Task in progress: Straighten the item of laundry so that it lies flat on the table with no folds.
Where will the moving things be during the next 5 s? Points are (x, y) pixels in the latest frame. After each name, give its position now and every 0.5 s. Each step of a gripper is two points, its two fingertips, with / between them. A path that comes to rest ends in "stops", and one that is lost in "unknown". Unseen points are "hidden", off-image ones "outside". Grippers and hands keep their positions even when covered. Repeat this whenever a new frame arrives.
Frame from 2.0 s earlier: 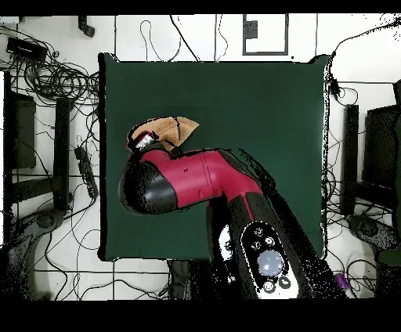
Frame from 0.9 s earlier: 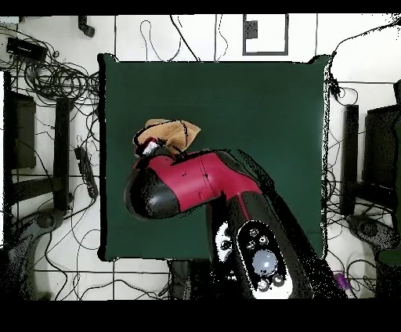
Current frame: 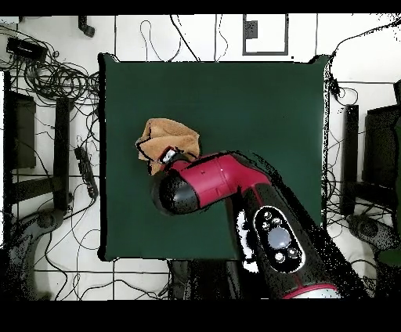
tan towel: (169, 145) (179, 148) (182, 148) (182, 148) (185, 149) (194, 150) (199, 151) stops
gripper: (192, 153)/(192, 153) (213, 158)/(213, 158) (214, 159)/(214, 159) (214, 157)/(214, 157) (220, 155)/(220, 155) (232, 155)/(232, 155) (234, 155)/(237, 157) (229, 151)/(240, 159) (224, 148)/(236, 154) (203, 147)/(217, 153) (148, 145)/(163, 150)

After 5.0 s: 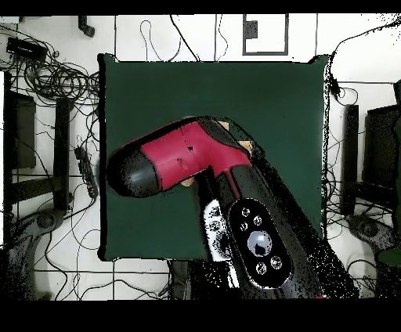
gripper: (161, 146)/(176, 151) (101, 143)/(117, 146) (88, 125)/(104, 129) (94, 111)/(110, 116) (95, 121)/(110, 126) (109, 140)/(125, 146) (140, 148)/(156, 155) (151, 155)/(166, 162) (153, 159)/(168, 167) (165, 157)/(180, 165) (171, 158)/(185, 165)

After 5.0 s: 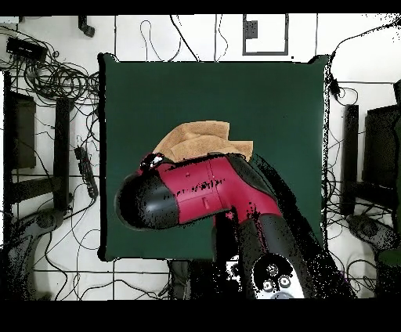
gripper: (172, 157)/(186, 165) (172, 158)/(186, 165) (170, 160)/(184, 166) (170, 167)/(183, 172) (169, 173)/(182, 177) (163, 174)/(176, 178) (155, 165)/(168, 169) (157, 147)/(170, 152) (165, 129)/(177, 135) (188, 120)/(201, 126) (200, 118)/(212, 124)

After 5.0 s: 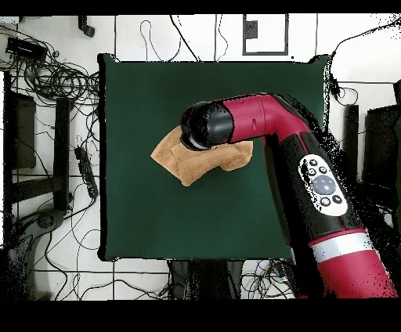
gripper: (199, 119)/(211, 125) (198, 119)/(211, 124) (193, 119)/(206, 125) (191, 119)/(204, 125) (194, 120)/(206, 125) (205, 121)/(217, 126) (215, 123)/(226, 131) (213, 118)/(220, 130) (205, 110)/(210, 123) (205, 118)/(208, 130) (200, 130)/(204, 142)

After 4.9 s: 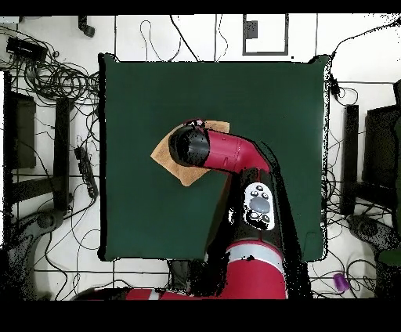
gripper: (200, 131)/(204, 143) (203, 138)/(206, 150) (207, 141)/(209, 153) (208, 141)/(210, 153) (208, 142)/(210, 154) (208, 144)/(210, 154) (210, 148)/(210, 148) (210, 148)/(210, 148) (210, 152)/(210, 152) (214, 155)/(214, 155) (225, 157)/(225, 157)

